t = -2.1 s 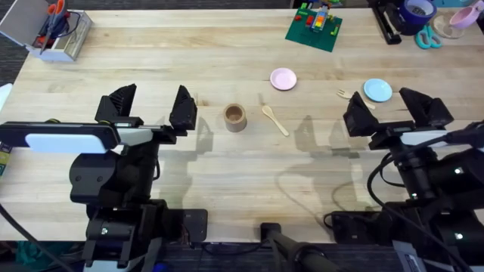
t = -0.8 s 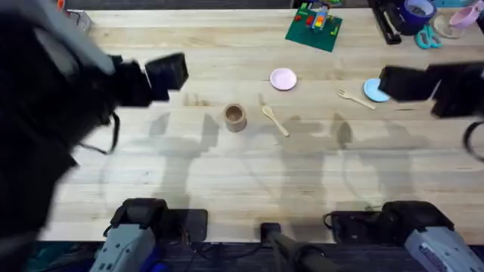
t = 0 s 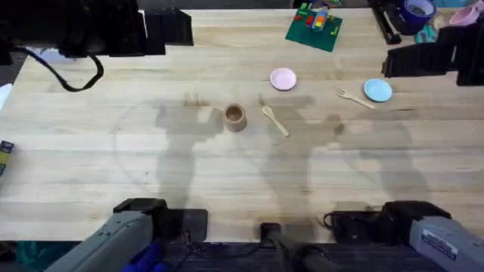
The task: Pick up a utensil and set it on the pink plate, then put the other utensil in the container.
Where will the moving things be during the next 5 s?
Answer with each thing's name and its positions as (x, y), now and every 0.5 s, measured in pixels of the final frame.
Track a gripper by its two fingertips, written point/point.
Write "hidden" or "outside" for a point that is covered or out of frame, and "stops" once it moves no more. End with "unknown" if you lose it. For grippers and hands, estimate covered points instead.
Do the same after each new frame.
wooden fork: (355, 99) (355, 99) (355, 99) (355, 99) (355, 99) (355, 99) (355, 99) (355, 99) (354, 99) (354, 97) (348, 86)
robot's right gripper: (388, 67)/(439, 65) (378, 82)/(425, 71) (358, 76)/(396, 59) (352, 81)/(379, 55) (346, 94)/(366, 69) (344, 102)/(359, 79) (341, 107)/(355, 85) (342, 107)/(353, 88) (346, 101)/(348, 96) (347, 99)/(347, 99) (344, 80)/(344, 80)

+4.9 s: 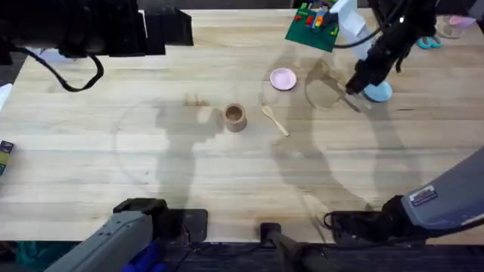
wooden fork: (355, 91) (321, 63) (300, 55) (289, 65) (284, 73) (284, 76) stops
robot's right gripper: (348, 90)/(348, 90) (316, 61)/(316, 61) (294, 50)/(294, 50) (285, 57)/(285, 57) (280, 68)/(280, 68) (280, 73)/(280, 73) (279, 72)/(279, 72) (276, 80)/(282, 61) (275, 85)/(283, 59) (286, 88)/(294, 57) (280, 107)/(297, 79)

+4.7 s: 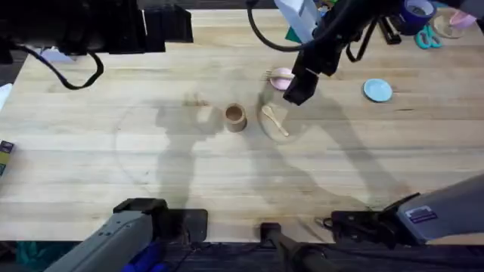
wooden spoon: (275, 120) (275, 120) (275, 120) (275, 120) (275, 120) (275, 120) (275, 120) (275, 118) (284, 110) (293, 101) (293, 93)
robot's left gripper: (131, 37)/(179, 34) (131, 37)/(179, 34) (131, 39)/(179, 36) (131, 39)/(179, 36) (131, 39)/(179, 36) (131, 39)/(179, 36) (131, 39)/(179, 36) (132, 44)/(180, 41) (133, 50)/(180, 50) (127, 36)/(168, 62) (127, 46)/(154, 69)
robot's right gripper: (287, 95)/(299, 65) (275, 110)/(293, 83) (277, 114)/(295, 87) (271, 121)/(295, 101) (265, 119)/(291, 103) (263, 124)/(289, 108) (272, 119)/(281, 114) (277, 116)/(277, 116) (289, 115)/(289, 115) (294, 95)/(294, 95) (296, 91)/(296, 91)

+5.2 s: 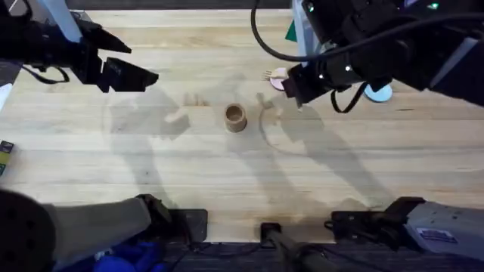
wooden spoon: (292, 91) (285, 73) (277, 55) (270, 37) (261, 45) (251, 53) (240, 63) (229, 81) (227, 93) (227, 99) (227, 104)
robot's left gripper: (131, 50)/(156, 72) (160, 70)/(169, 95) (169, 72)/(175, 98) (183, 72)/(185, 101) (190, 75)/(190, 105) stops
robot's right gripper: (293, 86)/(293, 86) (284, 63)/(284, 63) (297, 34)/(297, 34) (270, 37)/(270, 36) (252, 36)/(252, 36) (252, 44)/(252, 44) (239, 67)/(239, 67) (226, 81)/(226, 81) (227, 91)/(227, 91) (226, 103)/(226, 103) (227, 104)/(228, 103)

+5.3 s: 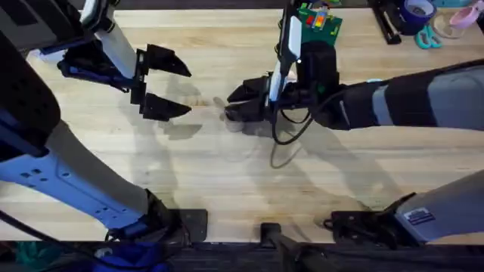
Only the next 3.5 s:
robot's left gripper: (190, 75)/(190, 105) (190, 75)/(190, 105) (190, 75)/(190, 105) (175, 53)/(178, 80) outside/(165, 18) outside/(166, 5) (99, 4)/(150, 14) (105, 57)/(155, 70)
robot's right gripper: (227, 106)/(228, 101) (225, 120)/(231, 90) (228, 116)/(235, 86) (250, 104)/(261, 77) (279, 106)/(296, 83) (299, 88)/(321, 68) (312, 73)/(337, 55) (318, 83)/(343, 69)

